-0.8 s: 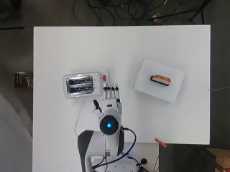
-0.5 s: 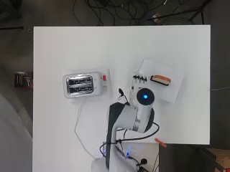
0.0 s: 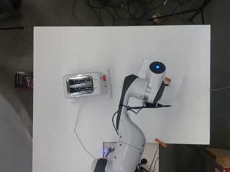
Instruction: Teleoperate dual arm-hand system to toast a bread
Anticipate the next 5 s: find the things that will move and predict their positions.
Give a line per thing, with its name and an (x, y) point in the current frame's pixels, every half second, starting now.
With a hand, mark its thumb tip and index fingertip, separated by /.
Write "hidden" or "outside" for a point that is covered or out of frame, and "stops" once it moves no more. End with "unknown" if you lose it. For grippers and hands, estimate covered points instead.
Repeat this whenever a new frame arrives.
slice of bread: (161, 80) hidden hidden hidden hidden (98, 72) hidden hidden hidden (79, 82) (79, 82)
five-fingered robot hand: (147, 82)/(155, 70) (159, 83)/(162, 76) (129, 83)/(131, 76) (98, 83)/(100, 76) (86, 80)/(87, 73) (97, 75)/(100, 68) (87, 78)/(91, 72) (78, 84)/(81, 75) (79, 81)/(84, 68) (95, 71)/(106, 54) (105, 73)/(116, 60)

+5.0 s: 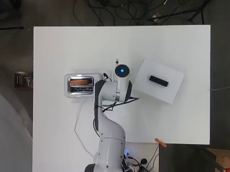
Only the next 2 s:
five-fingered robot hand: (105, 73)/(116, 60) (104, 76)/(116, 63) (98, 75)/(110, 61) (92, 73)/(104, 59) (88, 72)/(101, 57)

